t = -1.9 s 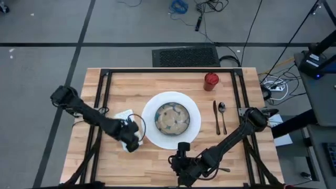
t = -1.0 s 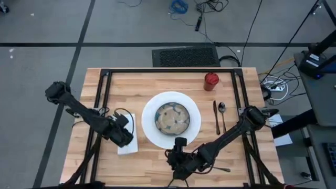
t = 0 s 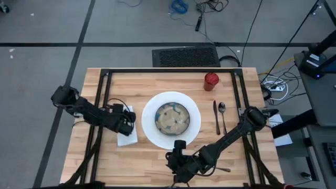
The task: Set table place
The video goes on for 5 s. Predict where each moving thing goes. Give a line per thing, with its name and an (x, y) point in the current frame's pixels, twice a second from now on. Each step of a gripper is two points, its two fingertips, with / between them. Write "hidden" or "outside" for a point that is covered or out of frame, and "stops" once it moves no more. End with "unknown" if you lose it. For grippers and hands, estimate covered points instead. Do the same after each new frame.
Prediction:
metal fork: (212, 167) (212, 167) (212, 167) (212, 167) (212, 167) (212, 167) (212, 167) hidden (218, 168) stops
left gripper: (128, 122)/(130, 121) (131, 129)/(133, 128) (130, 135)/(132, 134) (125, 140)/(127, 139) (125, 133)/(127, 132) (127, 126)/(128, 125) (128, 123)/(129, 122) (129, 123)/(131, 122) (130, 130)/(132, 129) stops
right gripper: (166, 164)/(168, 157) (168, 166)/(169, 159) (167, 165)/(169, 158) (166, 164)/(168, 157) (165, 163)/(167, 157) (164, 164)/(166, 156) (166, 161)/(169, 151) (195, 167)/(197, 158) (211, 171)/(213, 163) (212, 170)/(213, 165) (210, 168)/(211, 166)

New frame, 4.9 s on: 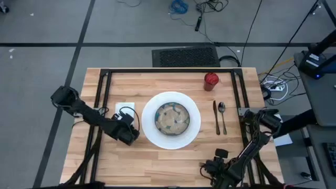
metal fork: (218, 168) hidden hidden (179, 148) (177, 136) (175, 125) (174, 125) (174, 125) (146, 120) (129, 118) (125, 118)
left gripper: (131, 133)/(132, 132) (130, 132)/(133, 127) (136, 134)/(136, 128) (142, 134)/(140, 128) (151, 128)/(147, 122) (158, 123)/(153, 118) (159, 121)/(156, 117) (160, 119)/(159, 117) (142, 115)/(141, 113) (130, 113)/(129, 112) (127, 112)/(126, 111)
right gripper: (211, 168)/(212, 166) (206, 166)/(207, 164) (185, 157)/(186, 154) (168, 146)/(169, 144) (166, 133)/(167, 131) (164, 122)/(165, 120) (163, 123)/(164, 121) (163, 123)/(164, 121) (164, 139)/(166, 133) (164, 145)/(167, 138) (165, 147)/(168, 139)

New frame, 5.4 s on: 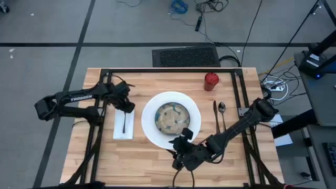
left gripper: (127, 112)/(125, 111) (126, 113)/(124, 112) (126, 113)/(124, 112) (125, 112)/(124, 112) (125, 112)/(124, 111) (124, 113)/(124, 112) (122, 113)/(125, 113) (121, 114)/(125, 114) (118, 112)/(123, 110) (115, 110)/(120, 105) (114, 105)/(121, 97)
right gripper: (166, 149)/(169, 142) (166, 149)/(169, 142) (166, 149)/(169, 142) (166, 150)/(169, 142) (167, 150)/(170, 143) (168, 150)/(170, 143) (169, 150)/(171, 142) (169, 149)/(172, 142) (185, 138)/(186, 131) (205, 125)/(204, 118) (212, 122)/(211, 115)

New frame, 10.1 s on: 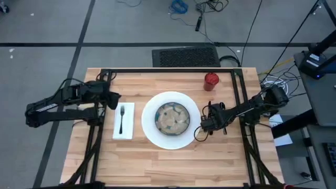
right gripper: (209, 118)/(212, 118) (212, 120)/(217, 120) (218, 121)/(223, 121) (220, 122)/(224, 122) (220, 123)/(224, 122) (220, 122)/(223, 121) (219, 121)/(222, 120) (219, 120)/(222, 120) (219, 120)/(223, 120) (217, 119)/(222, 118) (212, 116)/(218, 114)

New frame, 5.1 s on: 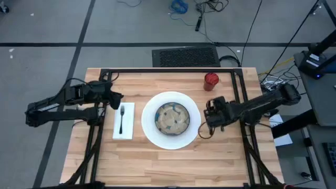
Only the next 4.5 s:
left gripper: (117, 103)/(124, 96) (117, 104)/(124, 96) (100, 85)/(106, 74) (85, 81)/(89, 70) (91, 88)/(95, 78) (102, 94)/(105, 87) (115, 100)/(117, 95) (127, 108)/(128, 104) (131, 111)/(131, 110) (132, 111)/(132, 110)
right gripper: (212, 115)/(217, 113) (202, 96)/(201, 89) (211, 70)/(212, 65) (229, 76)/(230, 69) (234, 85)/(235, 76) (227, 95)/(227, 90) (217, 107)/(217, 105) (212, 114)/(212, 113) stops

